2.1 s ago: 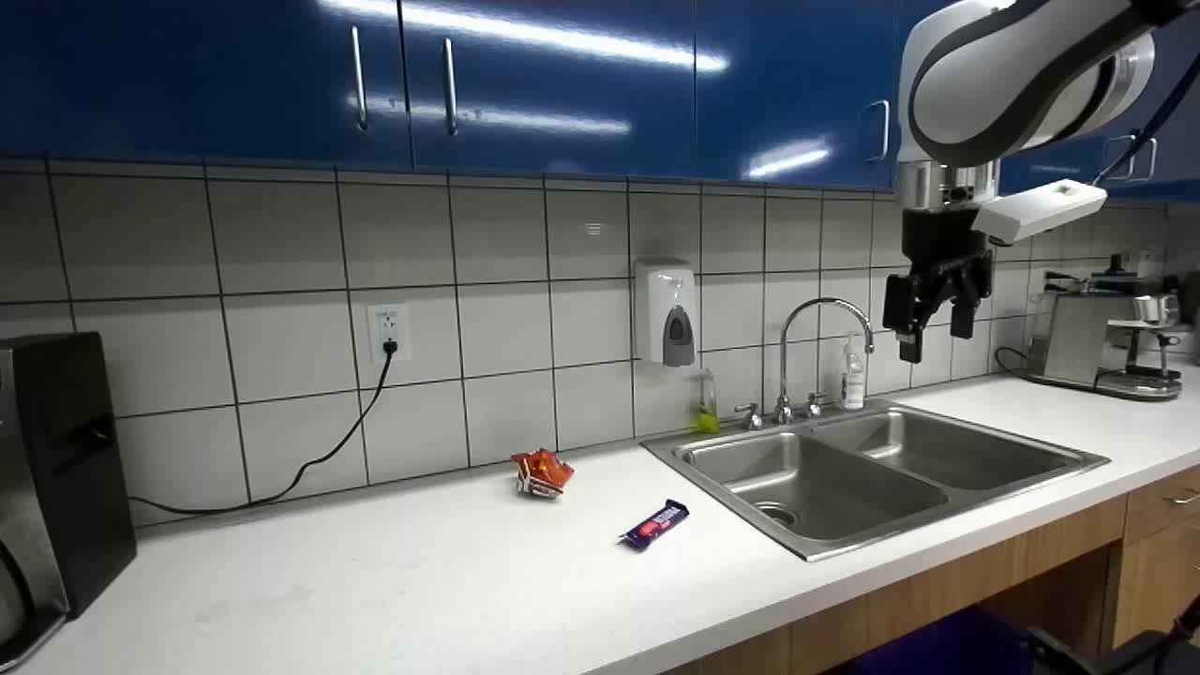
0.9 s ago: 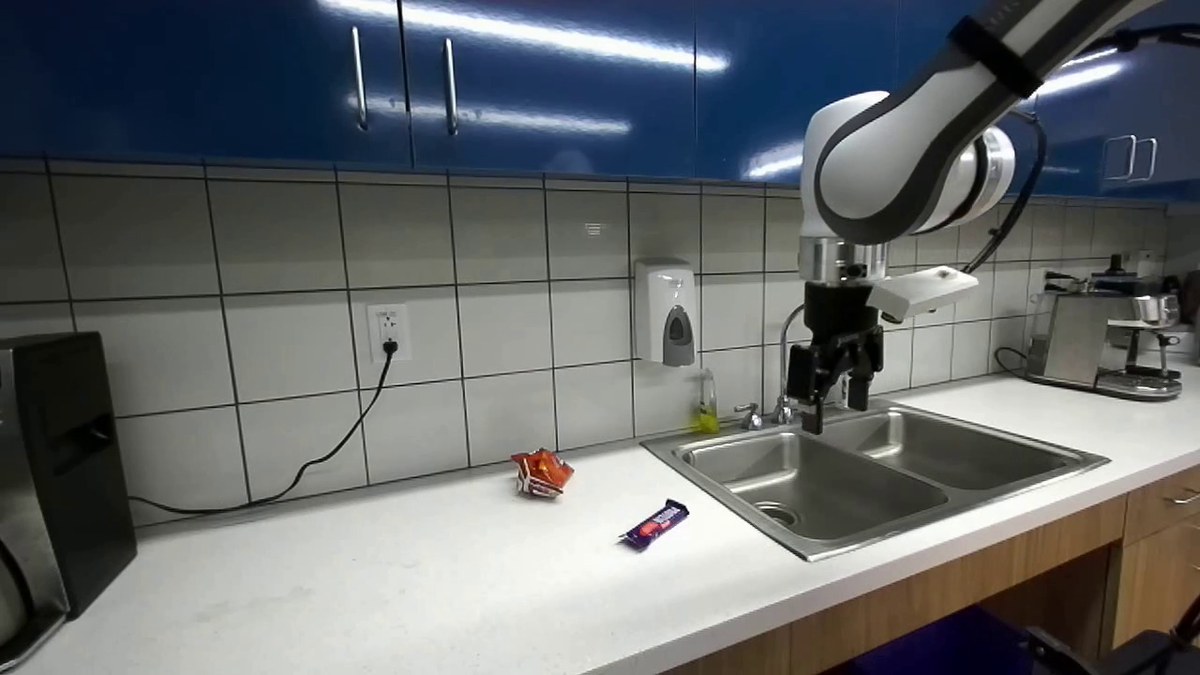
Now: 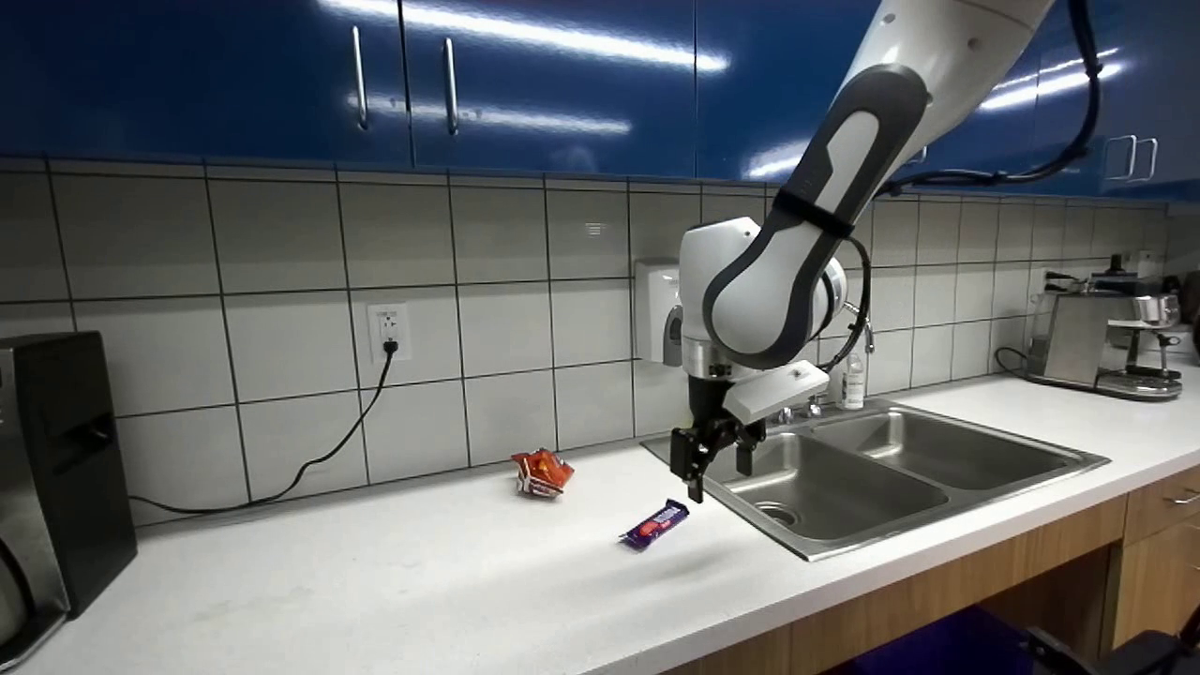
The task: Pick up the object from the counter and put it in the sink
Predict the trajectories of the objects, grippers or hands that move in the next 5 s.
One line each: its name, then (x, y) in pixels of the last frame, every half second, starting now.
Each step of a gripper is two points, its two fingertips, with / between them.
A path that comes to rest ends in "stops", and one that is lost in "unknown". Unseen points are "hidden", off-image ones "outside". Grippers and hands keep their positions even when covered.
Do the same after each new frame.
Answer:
gripper: (740, 472)/(698, 498) (706, 481)/(665, 507) (692, 490)/(652, 516) (688, 489)/(648, 515) (685, 493)/(646, 519) (686, 494)/(647, 520) (690, 496)/(649, 520) (685, 503)/(639, 523) (679, 507)/(628, 522) (676, 515)/(624, 523) (684, 516)/(632, 517)

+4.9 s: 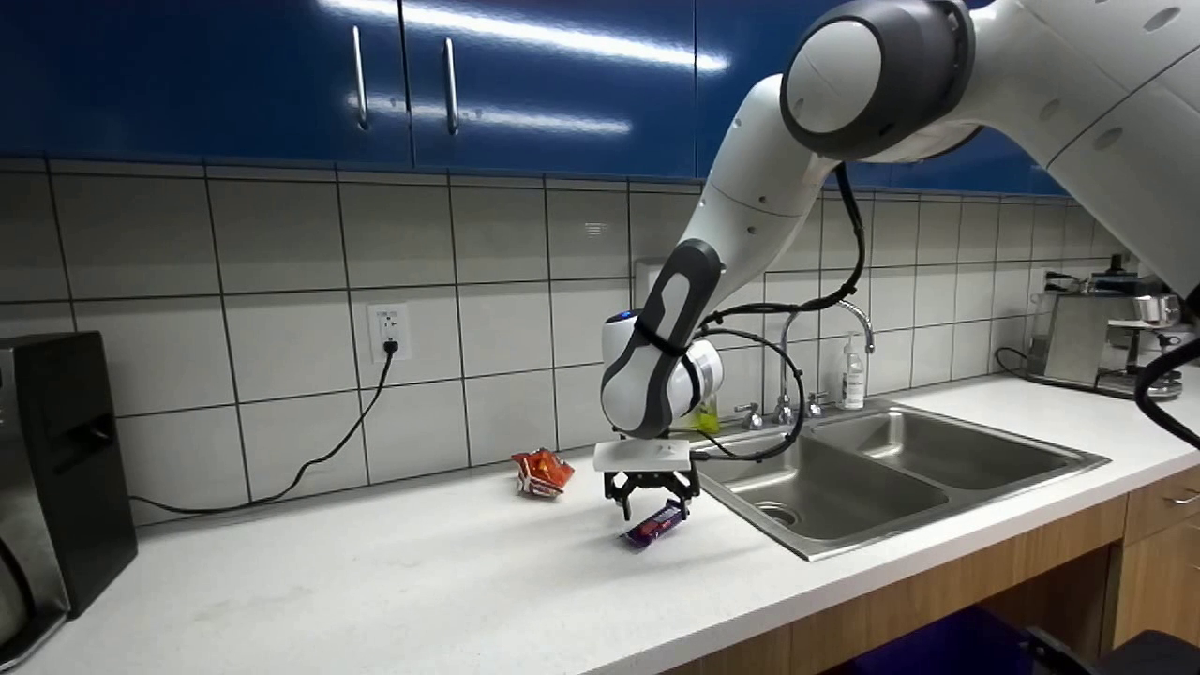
purple candy bar: (654, 525) (654, 525) (654, 525) (654, 525) (653, 526) (652, 527) (655, 517) (658, 506) (662, 496) (679, 486) (696, 477)
gripper: (681, 514)/(630, 517) (685, 517)/(635, 516) (688, 517)/(639, 514) (689, 518)/(641, 515) (690, 522)/(642, 519) (671, 519)/(650, 518) (672, 519)/(652, 517) (674, 511)/(654, 509) (676, 490)/(656, 489) (688, 477)/(668, 477) (711, 473)/(691, 473)

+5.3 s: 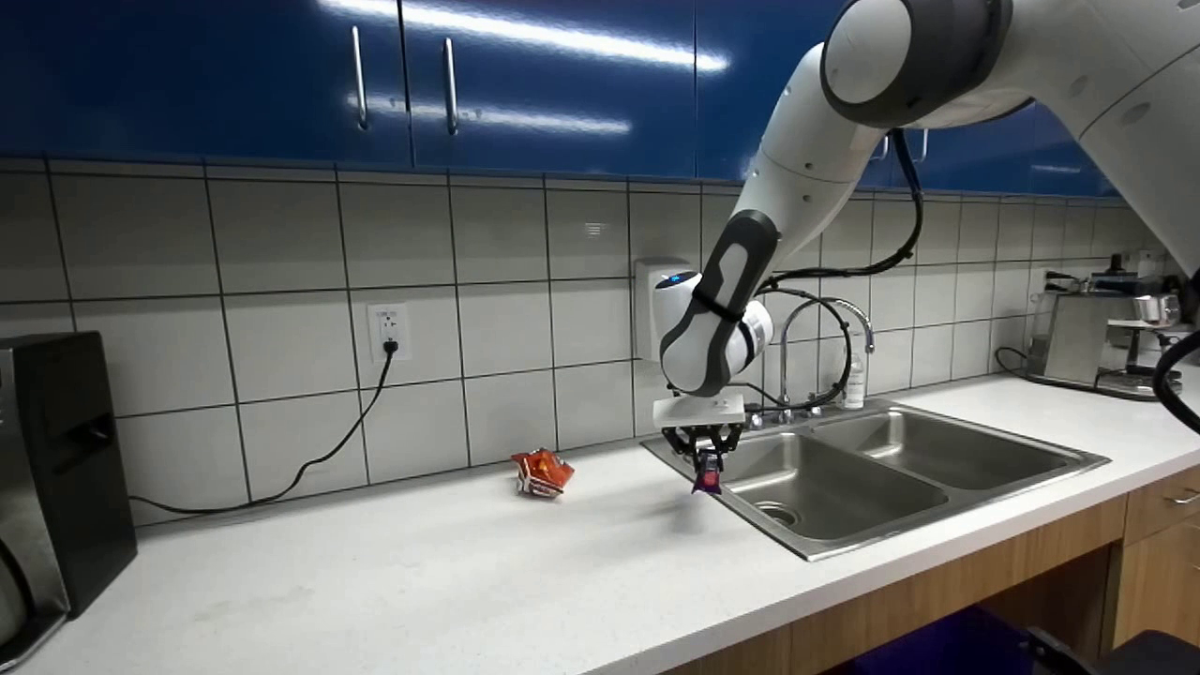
purple candy bar: (707, 471) (736, 469) (765, 468) (787, 466) (795, 465) (795, 465) (798, 472) (801, 478) (805, 486) (807, 494) (806, 504)
gripper: (719, 467)/(699, 469) (743, 468)/(723, 472) (773, 463)/(753, 468) (798, 463)/(778, 467) (803, 461)/(783, 466) (803, 461)/(783, 466) (805, 466)/(785, 470) (811, 472)/(791, 475) (817, 484)/(797, 486) (819, 489)/(800, 490) (817, 502)/(799, 504)

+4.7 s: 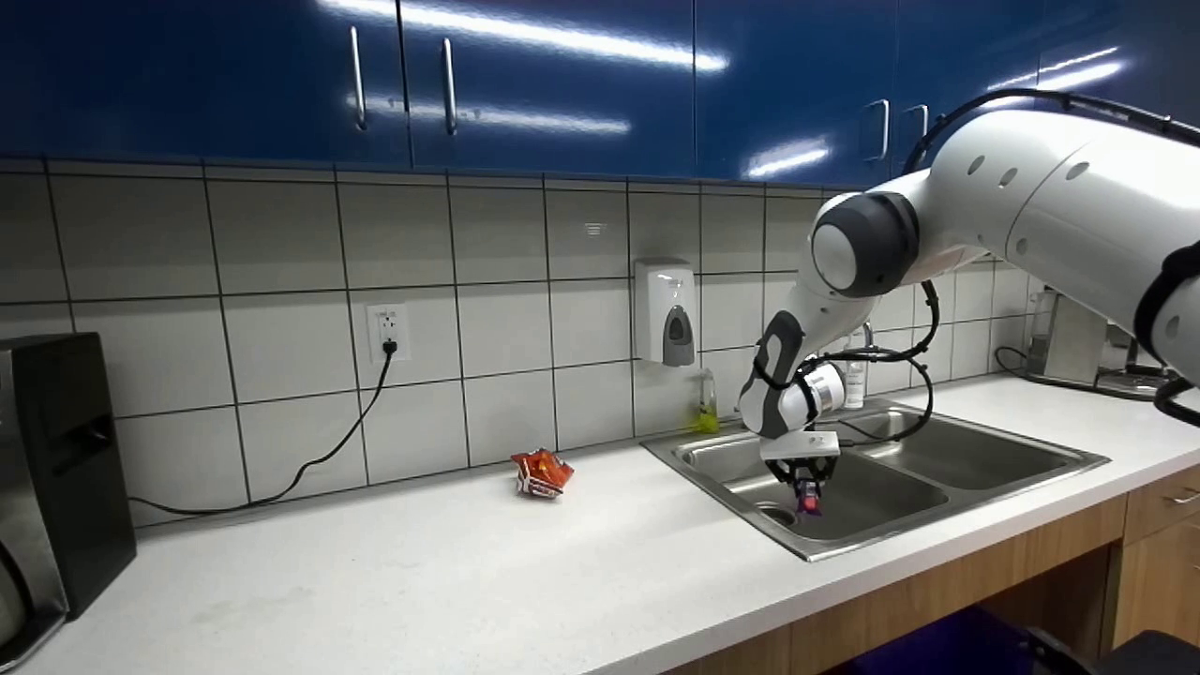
purple candy bar: (808, 497) (809, 509) (814, 518) (818, 527) stops
gripper: (818, 493)/(800, 495) (819, 508)/(801, 510) (826, 516)/(807, 519) (831, 522)/(808, 525) (837, 509)/(795, 515) (828, 478)/(787, 486) (817, 465)/(781, 478) (828, 462)/(793, 477) (847, 454)/(812, 472) (856, 444)/(820, 463) (865, 436)/(829, 457)

